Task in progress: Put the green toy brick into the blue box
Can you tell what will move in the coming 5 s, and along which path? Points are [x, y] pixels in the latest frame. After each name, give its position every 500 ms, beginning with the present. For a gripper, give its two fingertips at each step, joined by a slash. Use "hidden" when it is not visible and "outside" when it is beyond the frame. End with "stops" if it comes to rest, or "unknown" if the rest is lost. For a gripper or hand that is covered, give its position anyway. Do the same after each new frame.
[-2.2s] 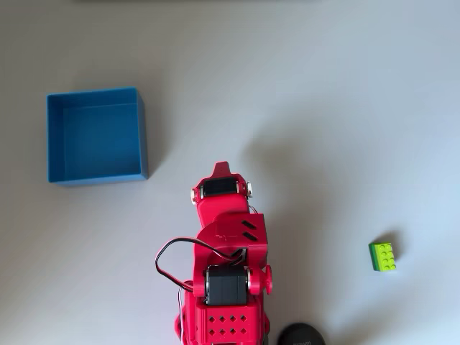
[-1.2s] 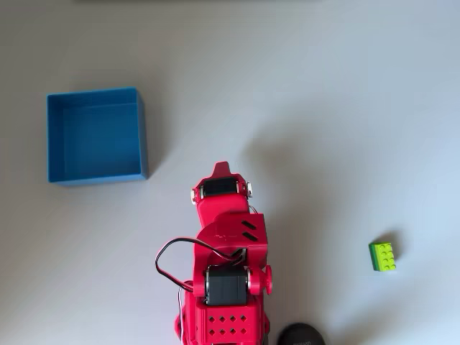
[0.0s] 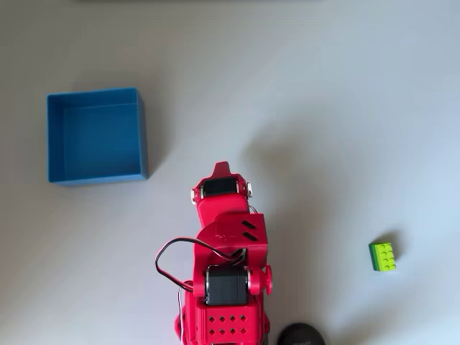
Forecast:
red robot gripper: [221, 163]/[223, 170] [221, 163]/[223, 170] [220, 163]/[222, 170] [218, 156]/[219, 164] [230, 151]/[231, 160] [265, 152]/[264, 160] [300, 153]/[297, 161] [330, 175]/[321, 183] [358, 213]/[340, 221] [385, 250]/[359, 258] [390, 255]/[366, 264]

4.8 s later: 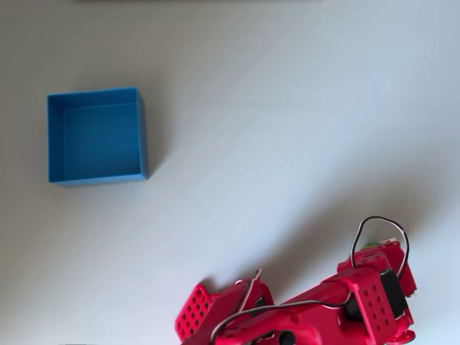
green toy brick: [378, 256] [375, 256] [401, 224] hidden hidden hidden hidden [80, 124] stops
red robot gripper: [392, 255]/[366, 265] [387, 254]/[365, 263] [412, 221]/[392, 233] [320, 151]/[310, 168] [221, 109]/[222, 130] [114, 112]/[125, 130] [94, 129]/[107, 146] [84, 120]/[107, 151] [101, 119]/[115, 140] [133, 107]/[136, 114] [207, 92]/[208, 98]

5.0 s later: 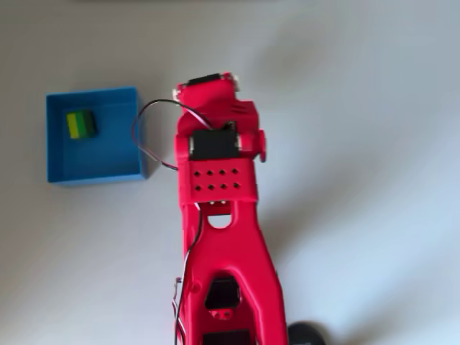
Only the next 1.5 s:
red robot gripper: [207, 92]/[208, 98] [246, 101]/[246, 107] [230, 138]/[231, 144] [222, 168]/[222, 174]

